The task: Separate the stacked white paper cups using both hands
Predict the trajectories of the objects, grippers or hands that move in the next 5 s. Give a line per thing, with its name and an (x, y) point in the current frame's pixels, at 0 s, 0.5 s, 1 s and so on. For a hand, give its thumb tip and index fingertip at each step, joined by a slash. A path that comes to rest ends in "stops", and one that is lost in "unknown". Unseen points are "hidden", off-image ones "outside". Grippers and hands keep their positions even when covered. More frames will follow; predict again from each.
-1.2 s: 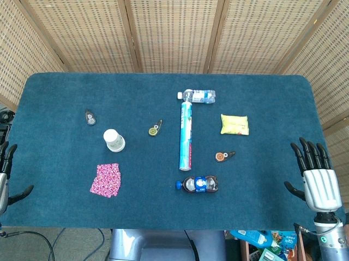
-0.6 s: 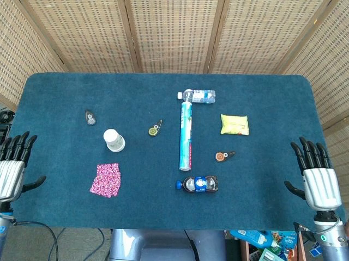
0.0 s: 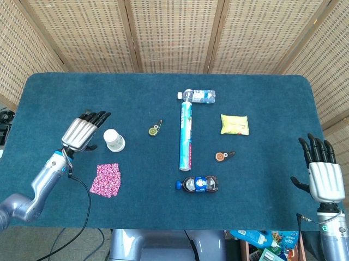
stack of white paper cups: (114, 140) (114, 140) (114, 140) (122, 137) (149, 134) (180, 135) (195, 138) (198, 140) stops
single white paper cup: (115, 141) (115, 141) (114, 141) (123, 137) (151, 134) (182, 135) (197, 138) (200, 140) stops
left robot hand: (97, 146)/(111, 113) (106, 147)/(120, 120) (107, 146)/(117, 124) (114, 143)/(118, 122) (140, 140)/(140, 120) (170, 140)/(171, 121) (186, 142)/(187, 123) (190, 144)/(191, 125) stops
right robot hand: (291, 178)/(299, 138) (294, 175)/(304, 136) (295, 175)/(305, 135) (290, 174)/(296, 135) (275, 165)/(271, 132) (251, 155)/(240, 131) (226, 152)/(214, 135) (213, 150)/(202, 136) (211, 148)/(201, 136) stops

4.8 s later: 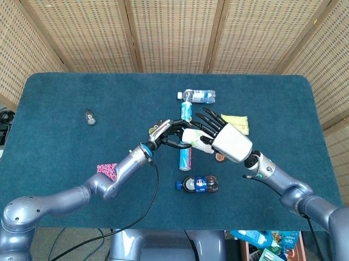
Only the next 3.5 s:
stack of white paper cups: (198, 140) (197, 140) (189, 134) (157, 118) (121, 122) (106, 135) (110, 138) (110, 138)
single white paper cup: (200, 141) (200, 141) (208, 141) (228, 142) (244, 147) (249, 152) (256, 166) (257, 167)
left robot hand: (191, 146)/(191, 126) (191, 146)/(191, 126) (183, 140)/(183, 122) (151, 125)/(150, 107) (113, 128)/(115, 110) (100, 141)/(106, 121) (91, 138)/(94, 100) (53, 158)/(41, 117)
right robot hand: (210, 147)/(201, 138) (209, 148)/(200, 140) (216, 150)/(207, 140) (237, 150)/(231, 139) (246, 152)/(239, 143) (246, 154)/(239, 147) (247, 156)/(234, 132) (276, 170)/(279, 134)

